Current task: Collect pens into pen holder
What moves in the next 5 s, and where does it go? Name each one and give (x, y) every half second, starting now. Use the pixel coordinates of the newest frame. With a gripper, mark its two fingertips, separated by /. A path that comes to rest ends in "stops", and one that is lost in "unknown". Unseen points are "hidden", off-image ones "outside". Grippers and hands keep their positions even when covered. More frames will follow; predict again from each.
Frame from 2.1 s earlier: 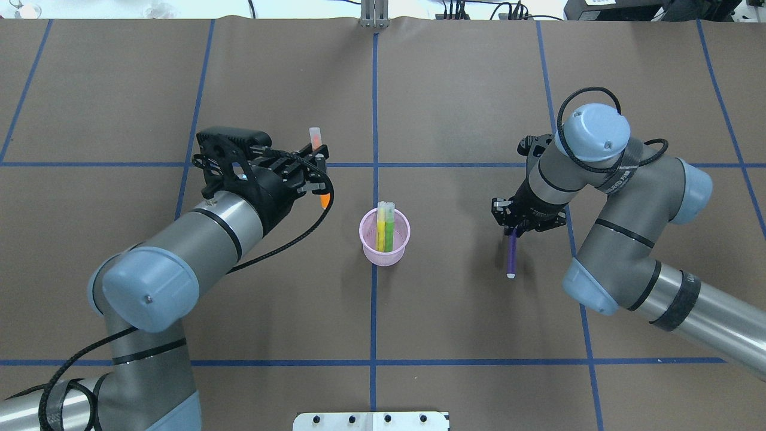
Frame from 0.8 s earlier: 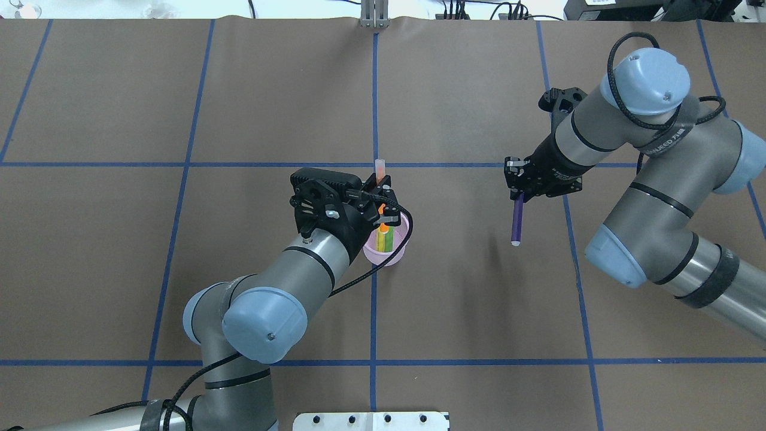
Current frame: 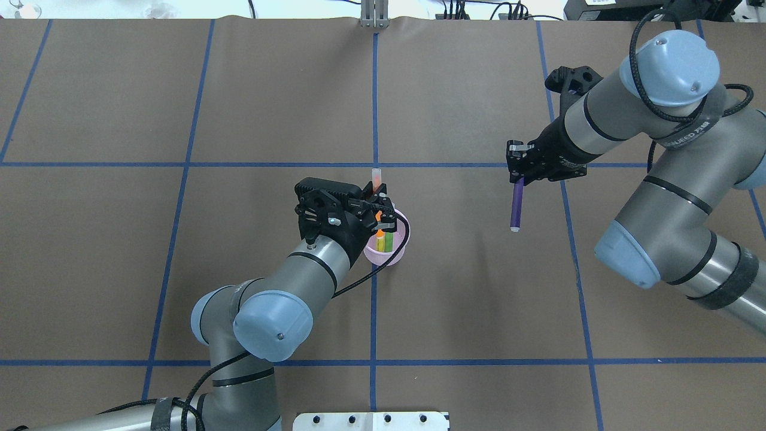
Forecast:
orange highlighter pen: (378, 205) (378, 226) (378, 229) (378, 229) (378, 229) (378, 229) (378, 229) (378, 229) (378, 229) hidden (378, 229)
purple highlighter pen: (518, 195) (518, 143) (506, 90) (474, 90) (421, 138) (399, 166) (383, 190) (379, 199) (376, 210) (372, 229) (371, 232)
robot's left gripper: (376, 186)/(385, 187) (361, 184)/(394, 190) (337, 163)/(383, 169) (240, 114)/(283, 114) (170, 93)/(214, 93) (147, 87)/(190, 89) (138, 86)/(182, 90) (137, 87)/(180, 91) (136, 87)/(179, 91) (136, 87)/(179, 91) (126, 75)/(170, 78)
robot's right gripper: (512, 179)/(521, 181) (514, 127)/(523, 129) (502, 70)/(511, 72) (471, 72)/(481, 73) (415, 121)/(425, 122) (391, 160)/(401, 159) (377, 176)/(387, 174) (375, 184)/(384, 182) (372, 197)/(381, 195) (363, 198)/(384, 193) (353, 189)/(402, 179)

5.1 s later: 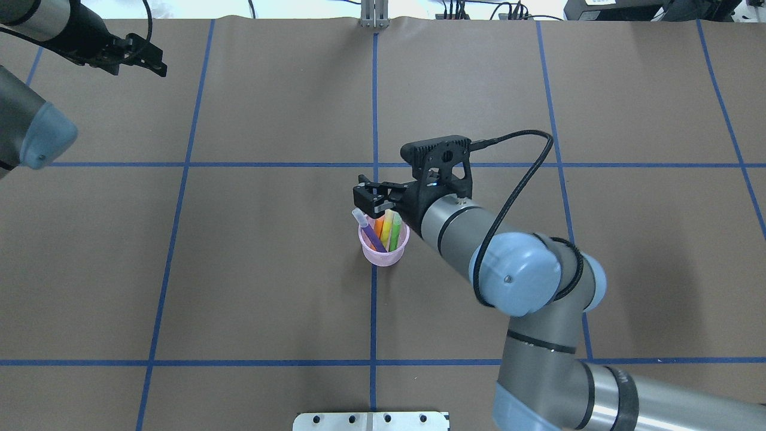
robot's left gripper: (120, 70)/(164, 72) (68, 55)/(114, 65) outside outside outside outside outside outside stops
robot's right gripper: (364, 179)/(413, 169) (484, 120)/(536, 114) (656, 124)/(712, 114) outside outside outside outside stops

